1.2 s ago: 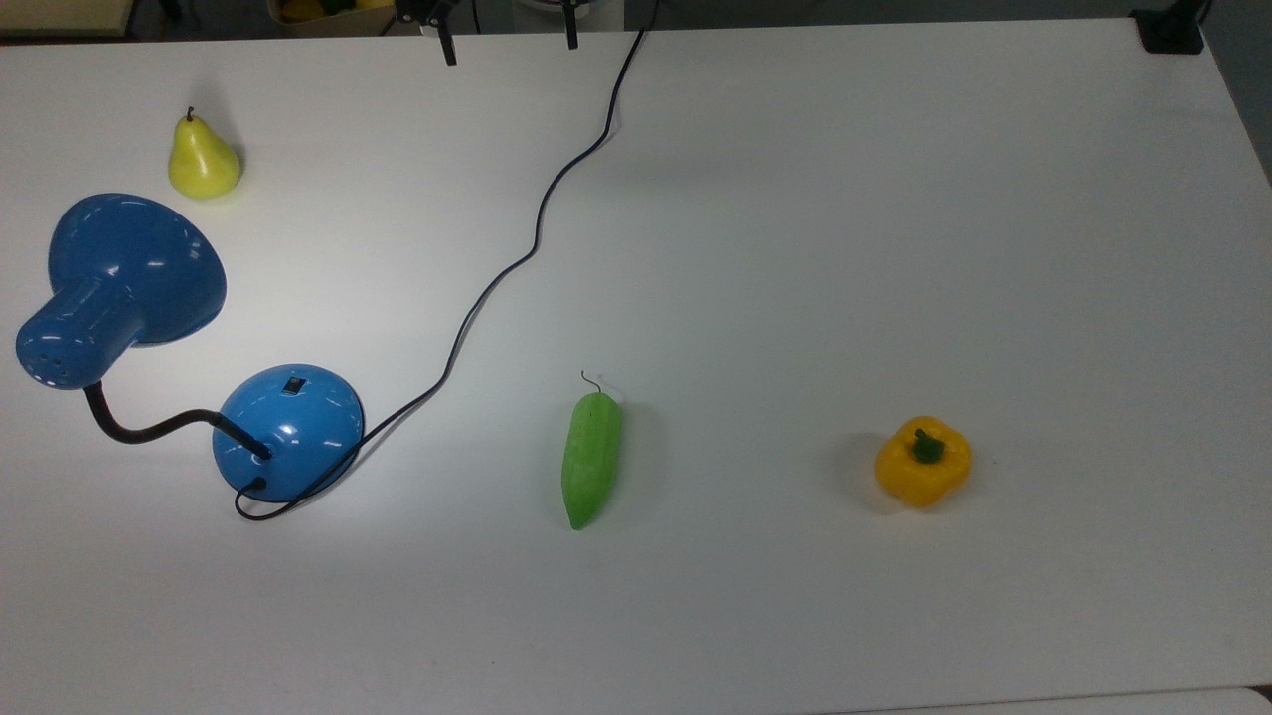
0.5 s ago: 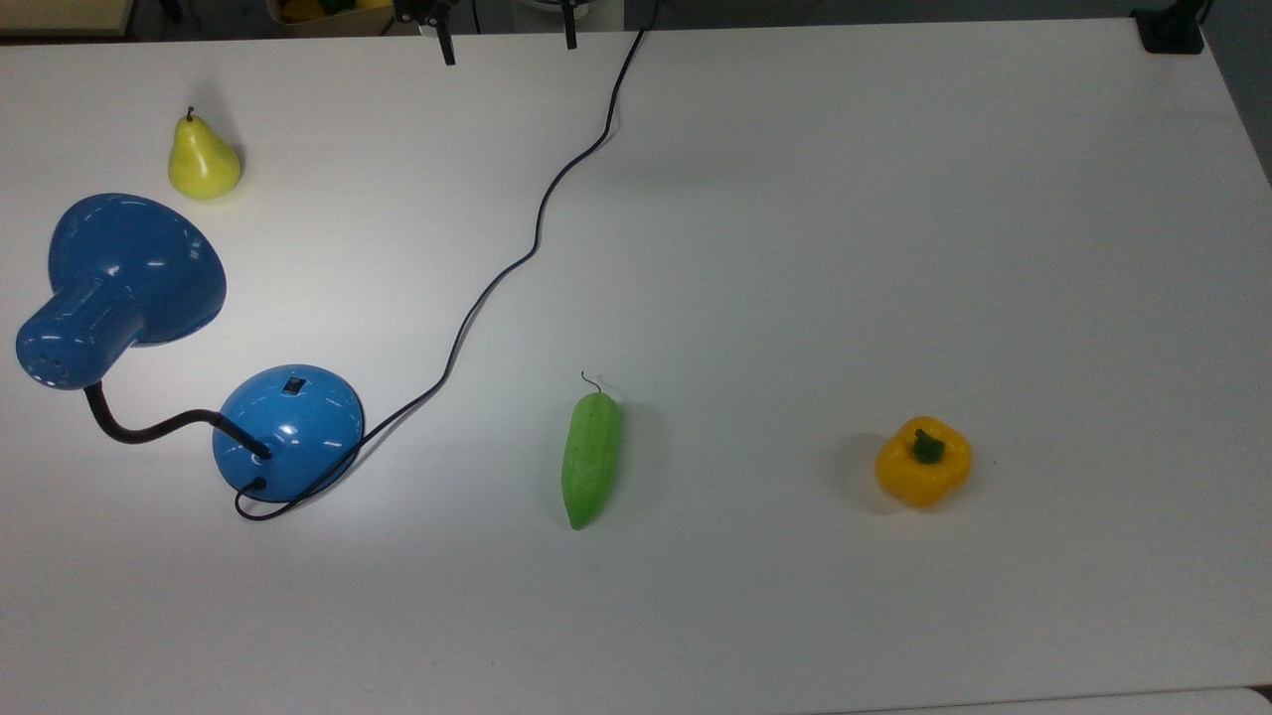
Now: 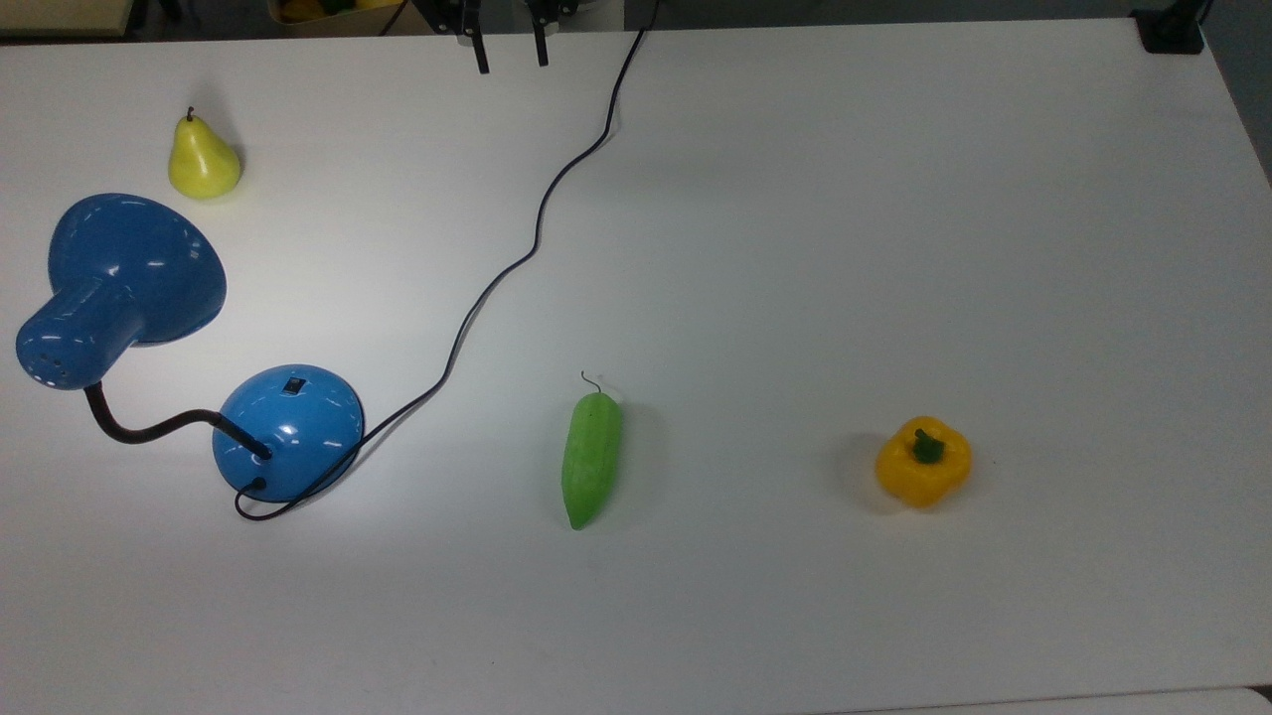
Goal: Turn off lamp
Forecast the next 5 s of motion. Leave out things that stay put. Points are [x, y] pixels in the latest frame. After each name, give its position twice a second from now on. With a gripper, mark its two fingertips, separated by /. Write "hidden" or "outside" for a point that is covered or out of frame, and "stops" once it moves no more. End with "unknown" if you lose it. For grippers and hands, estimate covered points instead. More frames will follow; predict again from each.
gripper: [482, 67]/[541, 59] [514, 65]/[515, 65] [522, 65]/[523, 65] [509, 65]/[510, 65] [477, 61]/[478, 61] [385, 102]/[386, 102] [336, 182]/[337, 182] [304, 256]/[305, 257] [290, 320]/[291, 320] [290, 358]/[291, 358] [294, 371]/[295, 371]

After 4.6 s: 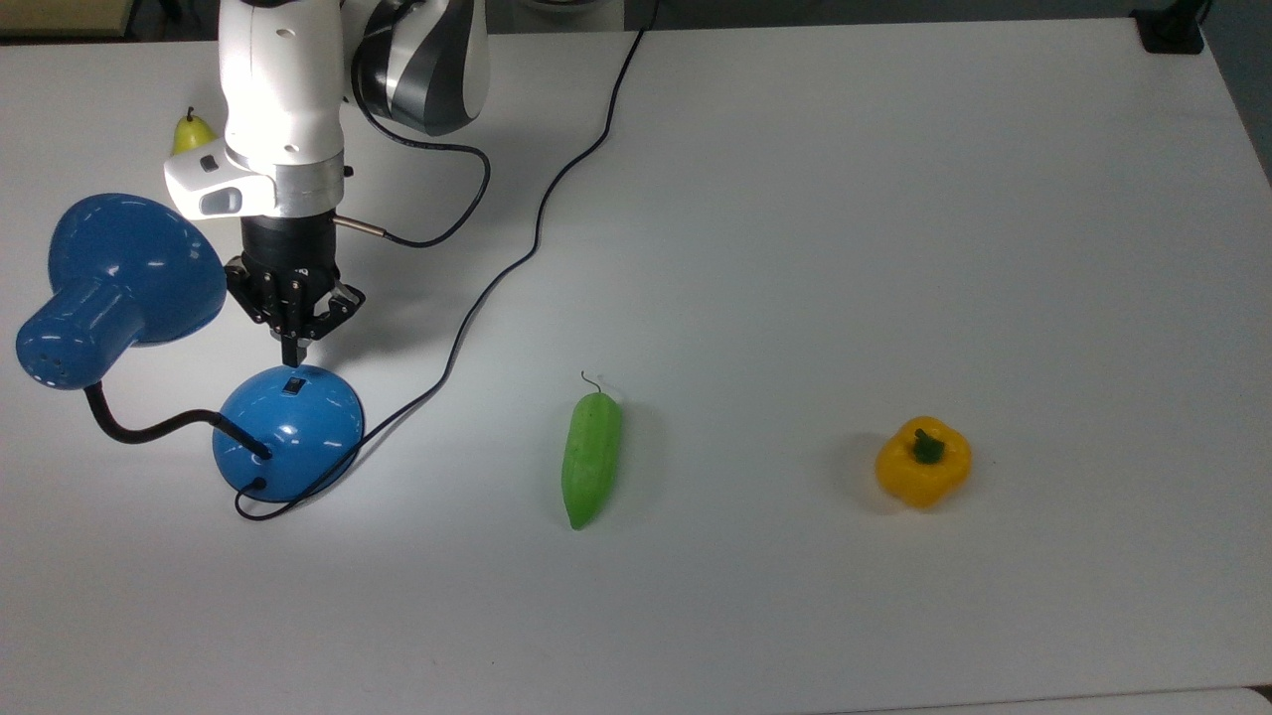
gripper: [293, 361]/[294, 361] [296, 374]/[297, 374] [296, 377]/[296, 378] [296, 379]/[297, 379] [297, 379]/[298, 379] [299, 379]/[299, 380] [301, 376]/[301, 376] [325, 308]/[326, 308] [360, 159]/[386, 162] [341, 10]/[441, 14] outside

